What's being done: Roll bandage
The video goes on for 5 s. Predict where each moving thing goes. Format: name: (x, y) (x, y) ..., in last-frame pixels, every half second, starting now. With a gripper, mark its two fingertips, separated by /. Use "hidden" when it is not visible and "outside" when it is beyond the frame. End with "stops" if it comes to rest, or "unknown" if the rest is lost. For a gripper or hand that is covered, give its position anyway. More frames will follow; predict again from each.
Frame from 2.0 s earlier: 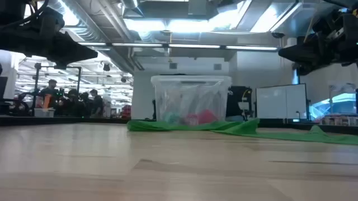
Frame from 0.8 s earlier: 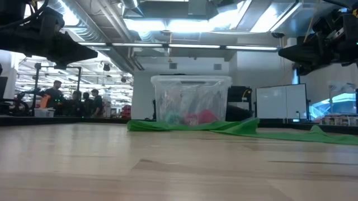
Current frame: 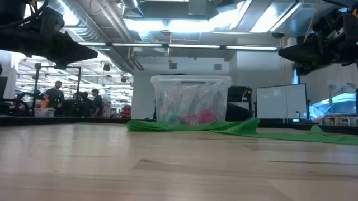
robot's left gripper: (98, 58)/(98, 58) (98, 58)/(98, 58) (98, 58)/(98, 58) (98, 58)/(98, 58) (98, 58)/(98, 58) (98, 58)/(98, 58) (98, 57)/(98, 57) (101, 34)/(101, 34) (129, 25)/(129, 25) (144, 48)/(144, 48) (141, 82)/(142, 81)
robot's right gripper: (280, 50)/(280, 50) (280, 50)/(280, 50) (280, 50)/(280, 50) (280, 50)/(280, 50) (279, 47)/(279, 47) (281, 41)/(281, 41) (283, 40)/(283, 40) (276, 29)/(275, 29) (250, 48)/(250, 48) (234, 87)/(235, 87) (233, 102)/(234, 101)

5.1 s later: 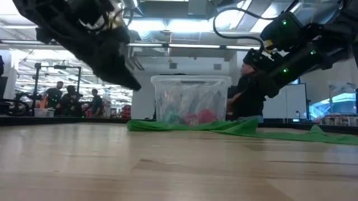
green bandage: (246, 130) (246, 130) (246, 130) (245, 129) (237, 127) (223, 121) (203, 119) (186, 118) (172, 112) (185, 114) (199, 123)
robot's left gripper: (139, 91)/(140, 90) (134, 114)/(135, 117) (138, 122)/(140, 125) (137, 126)/(137, 127) (137, 103)/(137, 103) (133, 65)/(133, 65) (94, 76)/(94, 76) (69, 81)/(68, 81) (40, 53)/(40, 52) (69, 69)/(69, 69) (66, 72)/(66, 72)
robot's right gripper: (233, 102)/(234, 101) (233, 102)/(234, 102) (233, 102)/(235, 102) (233, 101)/(235, 101) (248, 88)/(247, 92) (267, 92)/(262, 97) (280, 117)/(277, 116) (279, 131)/(276, 128) (292, 132)/(284, 132) (290, 132)/(281, 131) (289, 132)/(280, 131)

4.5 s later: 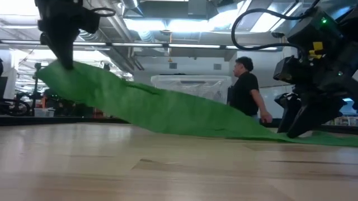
green bandage: (185, 114) (199, 123) (214, 131) (214, 131) (214, 131) (193, 130) stops
robot's left gripper: (69, 69)/(69, 69) (66, 72)/(66, 72) (55, 82)/(58, 84) (84, 87)/(86, 85) (86, 119)/(88, 121) (27, 122)/(25, 126) (54, 102)/(53, 102) (67, 117)/(67, 119) (30, 122)/(27, 125) (57, 105)/(56, 107) (47, 130)/(45, 133)
robot's right gripper: (290, 132)/(281, 131) (289, 132)/(280, 131) (288, 132)/(280, 130) (275, 115)/(269, 116) (274, 134)/(269, 133) (287, 140)/(280, 138) (289, 132)/(281, 130) (280, 126)/(274, 125) (296, 137)/(288, 135) (298, 138)/(289, 137) (295, 137)/(287, 135)

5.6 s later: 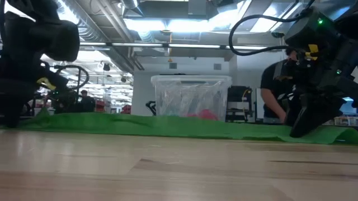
green bandage: (181, 127) (184, 129) stops
robot's left gripper: (12, 123)/(9, 127) (36, 116)/(35, 119) (56, 107)/(58, 110) (40, 126)/(45, 131) (34, 124)/(36, 129) (34, 125)/(36, 130) (35, 124)/(38, 130) (36, 124)/(38, 129) (35, 125)/(37, 130) (35, 124)/(38, 129) (45, 102)/(47, 105)
robot's right gripper: (305, 142)/(295, 140) (303, 141)/(293, 139) (285, 129)/(278, 128) (293, 136)/(285, 134) (304, 144)/(296, 141) (299, 115)/(291, 117) (193, 50)/(194, 55) (122, 107)/(128, 107) (170, 143)/(170, 139) (159, 133)/(160, 130) (138, 118)/(141, 116)

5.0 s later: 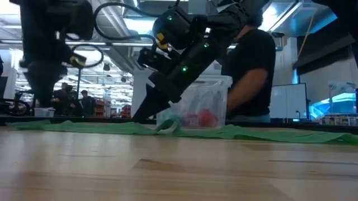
green bandage: (185, 131) (185, 131) (183, 131) (181, 131) (181, 131) (181, 131) (181, 131) (181, 131) (181, 131) (182, 131) (204, 128)
robot's left gripper: (45, 102)/(47, 105) (83, 106)/(84, 106) (61, 127)/(61, 130) (56, 117)/(57, 119) (88, 89)/(87, 89) (109, 85)/(110, 82) (112, 87)/(113, 84) (113, 86)/(115, 84) (114, 86)/(116, 84) (115, 85)/(117, 83) (137, 75)/(140, 71)
robot's right gripper: (138, 118)/(141, 116) (194, 83)/(191, 86) (318, 139)/(304, 136) (307, 120)/(295, 118) outside outside outside outside outside outside outside

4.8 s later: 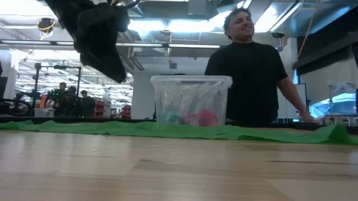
green bandage: (186, 131) (231, 123) (253, 106) (253, 104) (253, 103) (253, 103) (252, 103) (242, 121) (235, 135) stops
robot's left gripper: (122, 80)/(125, 78) (172, 79)/(177, 73) (226, 67)/(233, 59) (242, 59)/(247, 47) (245, 54)/(249, 40) (247, 47)/(250, 31) (248, 41)/(251, 23) (235, 70)/(240, 59) (234, 93)/(239, 83) (257, 113)/(266, 103) (274, 112)/(284, 98)
robot's right gripper: outside outside (335, 16)/(335, 16) (332, 15)/(332, 15) (332, 8)/(332, 8) (332, 7)/(332, 7) (326, 9)/(326, 9) outside outside outside outside

